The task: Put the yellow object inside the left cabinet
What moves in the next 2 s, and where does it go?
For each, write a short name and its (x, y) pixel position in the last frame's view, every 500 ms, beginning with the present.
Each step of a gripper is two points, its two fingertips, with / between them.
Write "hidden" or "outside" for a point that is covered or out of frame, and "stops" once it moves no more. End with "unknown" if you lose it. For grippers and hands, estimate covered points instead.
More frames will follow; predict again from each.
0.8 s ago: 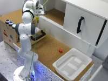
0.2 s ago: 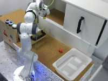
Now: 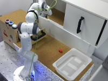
yellow cube: (47, 17) (52, 17) (55, 18) stops
gripper: (48, 16)/(46, 15) (53, 16)/(52, 15) (56, 16)/(55, 16) (57, 16)/(54, 14) (55, 15)/(51, 13)

